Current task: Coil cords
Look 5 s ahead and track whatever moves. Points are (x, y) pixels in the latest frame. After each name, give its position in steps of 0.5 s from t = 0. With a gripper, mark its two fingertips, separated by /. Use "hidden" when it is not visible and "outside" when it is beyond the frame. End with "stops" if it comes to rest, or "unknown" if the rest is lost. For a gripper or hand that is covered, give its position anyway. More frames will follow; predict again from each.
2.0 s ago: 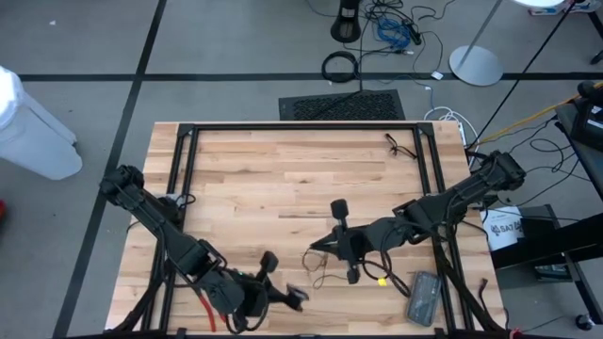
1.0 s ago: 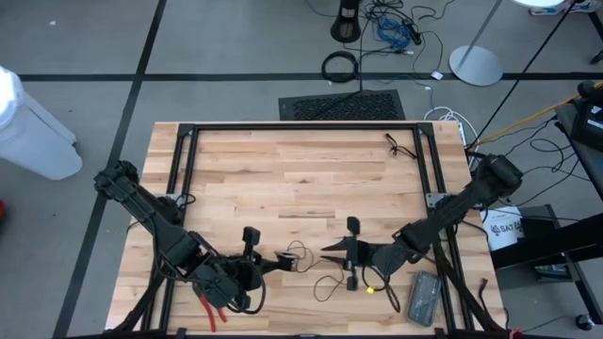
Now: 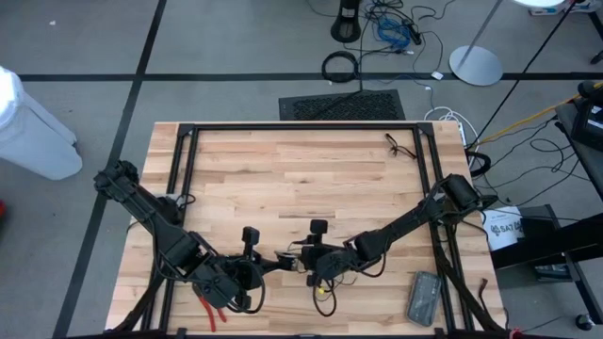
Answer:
black wire spool: (286, 261) (286, 261) (284, 259) (283, 263) (283, 269) (289, 276) (296, 276) (304, 284) (307, 289) (306, 292) (302, 284)
thin dark cord: (318, 271) (318, 271) (322, 279) (323, 282) (323, 283) (322, 282) (321, 279) (321, 282) (320, 282) (318, 281) (319, 286)
robot's left gripper: (279, 264)/(279, 264) (279, 264)/(279, 265) (278, 264)/(278, 265) (276, 264)/(276, 265) (275, 270)/(275, 270) (280, 280)/(280, 280) (286, 276)/(286, 276) (295, 285)/(295, 285) (300, 290)/(300, 290) (297, 298)/(297, 298) (294, 289)/(294, 289)
robot's right gripper: (293, 252)/(294, 243) (294, 248)/(294, 247) (310, 258)/(310, 257) (328, 268)/(328, 268) (323, 270)/(323, 270) (312, 266)/(312, 266) (303, 260)/(303, 260) (302, 261)/(302, 261) (294, 266)/(294, 266) (293, 266)/(293, 265) (323, 244)/(322, 240)

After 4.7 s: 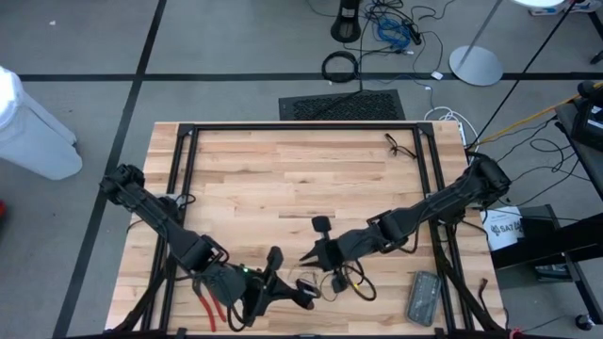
black wire spool: (305, 293) (302, 279) (300, 268) (298, 260) (296, 260) (296, 261) (296, 261) (296, 261) (293, 255) (272, 229) (255, 221)
thin dark cord: (318, 281) (321, 284) (324, 275) (322, 267) (321, 267) (322, 268) (321, 268) (321, 269) (321, 268) (318, 263) (314, 265)
robot's left gripper: (296, 296)/(296, 296) (292, 278)/(292, 278) (293, 272)/(293, 272) (291, 265)/(291, 265) (289, 264)/(289, 264) (288, 264)/(288, 264) (289, 264)/(289, 265) (289, 264)/(288, 265) (288, 263)/(288, 263) (269, 237)/(269, 237) (236, 213)/(236, 213)
robot's right gripper: (300, 264)/(299, 261) (334, 252)/(334, 247) (320, 270)/(321, 266) (305, 274)/(306, 267) (299, 276)/(301, 264) (303, 273)/(305, 260) (299, 263)/(301, 254) (300, 263)/(300, 263) (315, 264)/(315, 264) (336, 265)/(336, 265) (349, 272)/(349, 272)

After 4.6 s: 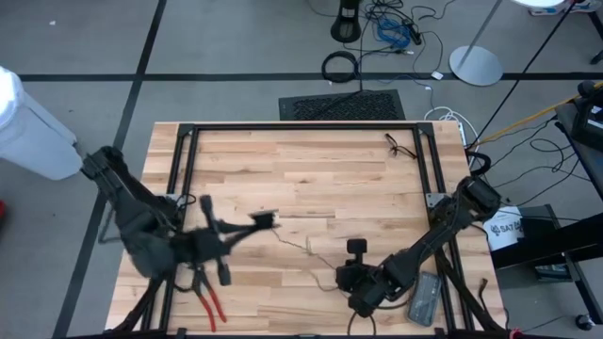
black wire spool: (264, 219) (253, 221) (253, 230) (264, 244) (267, 249) (266, 252) (264, 257) (263, 263) (261, 259) (259, 257) (261, 266)
thin dark cord: (317, 262) (313, 266) (305, 266) (296, 264) (295, 264) (296, 263) (298, 263) (300, 264) (307, 264) stops
robot's left gripper: (261, 229)/(261, 229) (233, 215)/(233, 215) (248, 237)/(248, 238) (260, 254)/(260, 254) (261, 256)/(262, 257) (261, 257)/(261, 258) (261, 257)/(261, 257) (256, 267)/(256, 267) (254, 261)/(254, 261) (254, 262)/(254, 262) (254, 273)/(254, 273)
robot's right gripper: (338, 268)/(338, 268) (351, 271)/(351, 271) (343, 258)/(344, 253) (301, 273)/(301, 263) (274, 283)/(274, 270) (263, 283)/(263, 273) (264, 279)/(264, 279) (292, 275)/(292, 275) (325, 274)/(325, 274) (329, 271)/(329, 271) (322, 270)/(322, 270)

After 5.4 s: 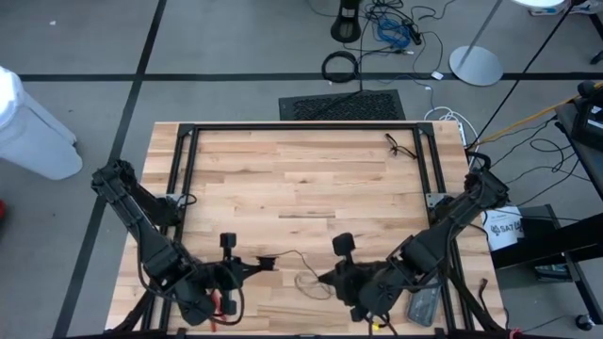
black wire spool: (267, 264) (276, 269) (285, 275) (291, 284) (294, 299) (297, 313) (297, 301) (295, 282) (294, 279) (293, 272) (293, 270)
thin dark cord: (306, 279) (307, 282) (307, 285) (307, 285) (306, 281) (305, 277) (315, 278) (328, 280) (328, 271) (318, 250) (316, 249)
robot's left gripper: (260, 268)/(260, 268) (265, 260)/(265, 260) (279, 274)/(279, 274) (282, 282)/(282, 282) (288, 302)/(288, 302) (289, 316)/(289, 316) (287, 314)/(287, 314) (287, 285)/(287, 285) (286, 283)/(286, 283) (285, 274)/(285, 275) (286, 271)/(286, 271)
robot's right gripper: (320, 277)/(320, 277) (320, 285)/(320, 285) (310, 286)/(310, 286) (312, 273)/(312, 273) (307, 260)/(307, 260) (301, 256)/(301, 256) (318, 260)/(318, 260) (342, 271)/(342, 271) (355, 268)/(354, 263) (326, 294)/(326, 286) (308, 257)/(311, 244)

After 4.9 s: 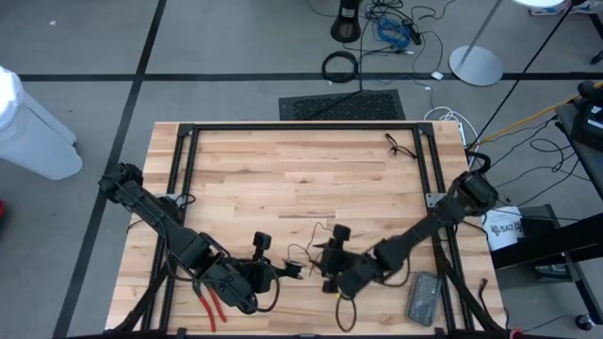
black wire spool: (293, 269) (294, 271) (294, 271) (292, 269) (290, 267) (290, 273) (295, 282) (298, 290) (303, 296) stops
thin dark cord: (317, 249) (315, 249) (315, 250) (318, 255) (322, 260) (324, 262) (318, 263) (310, 265) (312, 270) (318, 277) (321, 276)
robot's left gripper: (285, 271)/(285, 272) (286, 272)/(286, 272) (286, 274)/(286, 274) (289, 270)/(289, 270) (283, 266)/(283, 266) (283, 274)/(282, 274) (287, 285)/(287, 285) (289, 292)/(289, 292) (294, 296)/(294, 296) (295, 296)/(295, 297) (297, 301)/(297, 301)
robot's right gripper: (311, 259)/(314, 246) (297, 251)/(299, 240) (298, 247)/(298, 247) (301, 259)/(301, 259) (315, 279)/(315, 279) (322, 283)/(322, 283) (303, 266)/(303, 266) (287, 270)/(287, 270) (291, 284)/(291, 284) (295, 278)/(292, 273) (315, 265)/(311, 257)

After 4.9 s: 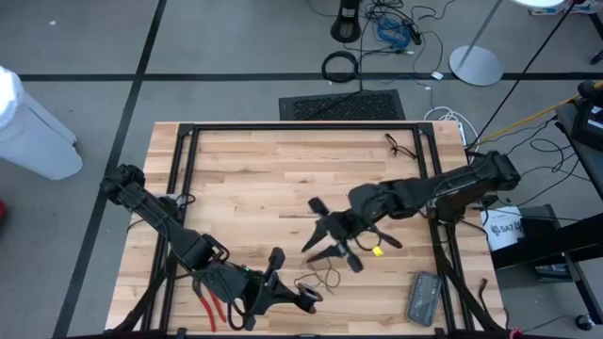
black wire spool: (307, 298) (307, 286) (311, 268) (314, 254) (315, 250) (314, 250) (311, 253) (304, 252) (288, 244) (287, 251) (286, 258)
robot's left gripper: (298, 299)/(298, 299) (297, 290)/(297, 290) (304, 269)/(304, 269) (309, 258)/(309, 258) (308, 255)/(308, 256) (309, 253)/(309, 253) (306, 262)/(306, 262) (299, 259)/(299, 259) (283, 250)/(283, 251) (281, 256)/(281, 256) (279, 266)/(279, 266)
robot's right gripper: (307, 264)/(302, 256) (331, 274)/(331, 265) (331, 267)/(332, 259) (317, 263)/(320, 249) (308, 266)/(309, 255) (308, 262)/(308, 261) (309, 267)/(309, 267) (317, 271)/(317, 271) (332, 270)/(332, 270) (332, 276)/(332, 276) (327, 280)/(327, 280)

